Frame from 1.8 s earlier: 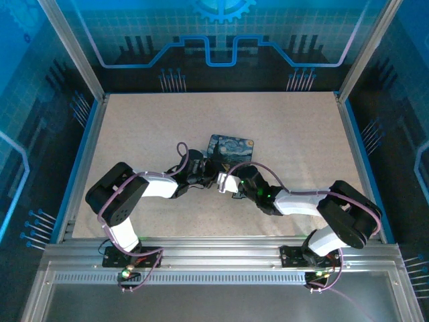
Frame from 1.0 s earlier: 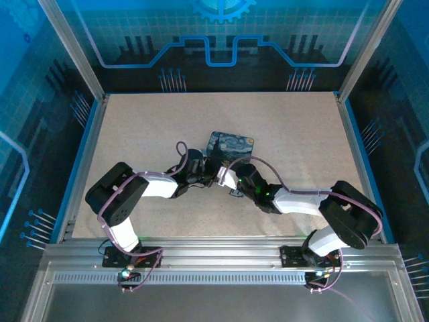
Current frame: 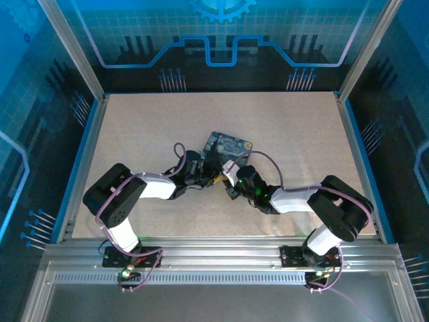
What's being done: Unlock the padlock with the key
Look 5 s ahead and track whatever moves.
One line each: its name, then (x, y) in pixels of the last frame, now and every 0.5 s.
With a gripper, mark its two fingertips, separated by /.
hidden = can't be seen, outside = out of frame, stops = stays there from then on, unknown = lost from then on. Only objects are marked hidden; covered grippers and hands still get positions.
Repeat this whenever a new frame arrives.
robot's left gripper: (221, 174)/(224, 169) (204, 167)/(212, 158) (194, 158)/(205, 149) (201, 151)/(213, 143) (203, 154)/(215, 148) (203, 155)/(214, 149) (203, 156)/(213, 151) stops
robot's right gripper: (225, 178)/(225, 178) (225, 178)/(226, 178) (229, 178)/(229, 178) (233, 180)/(233, 180) (235, 179)/(235, 179) (239, 178)/(242, 177) (236, 172)/(243, 169) (236, 160)/(243, 157) (237, 170)/(243, 168) (232, 167)/(238, 165) (230, 166)/(235, 164)

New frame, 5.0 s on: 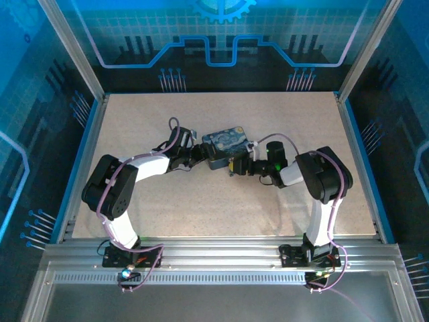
small blue padlock with key: (231, 170) (230, 169) (229, 168) (229, 168) (231, 169) (234, 167) (236, 164) (239, 163) (247, 174) (252, 204) (250, 211)
robot's left gripper: (202, 159)/(212, 153) (202, 159)/(212, 153) (202, 159)/(212, 153) (202, 159)/(212, 153) (202, 159)/(212, 154) (202, 162)/(213, 156) (201, 163)/(212, 157) (194, 155)/(208, 149) (173, 153)/(191, 147) (169, 157)/(187, 150) (169, 158)/(187, 151)
robot's right gripper: (230, 166)/(235, 164) (227, 166)/(231, 164) (228, 165)/(231, 165) (229, 165)/(230, 164) (232, 165)/(232, 165) (236, 165)/(236, 165) (237, 162)/(237, 162) (242, 157)/(242, 157) (250, 171)/(250, 171) (253, 202)/(254, 202) (250, 208)/(250, 208)

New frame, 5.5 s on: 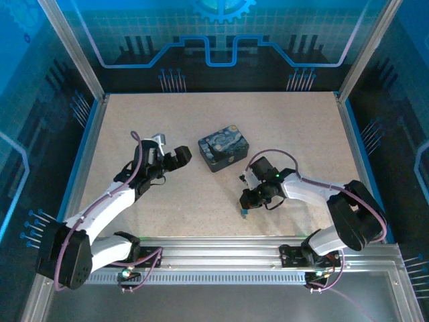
robot's left gripper: (170, 160)/(188, 152) (171, 160)/(189, 153) (170, 160)/(188, 152) (154, 150)/(174, 143) (134, 145)/(157, 138) (131, 150)/(155, 145) (132, 151)/(156, 146) (133, 152)/(157, 147) (139, 154)/(162, 152) (140, 156)/(162, 156) (138, 149)/(160, 148)
robot's right gripper: (242, 206)/(242, 206) (239, 206)/(241, 206) (240, 196)/(246, 195) (258, 166)/(276, 162) (288, 155)/(311, 156) (290, 154)/(312, 155) (280, 151)/(302, 149) (275, 151)/(297, 147) stops

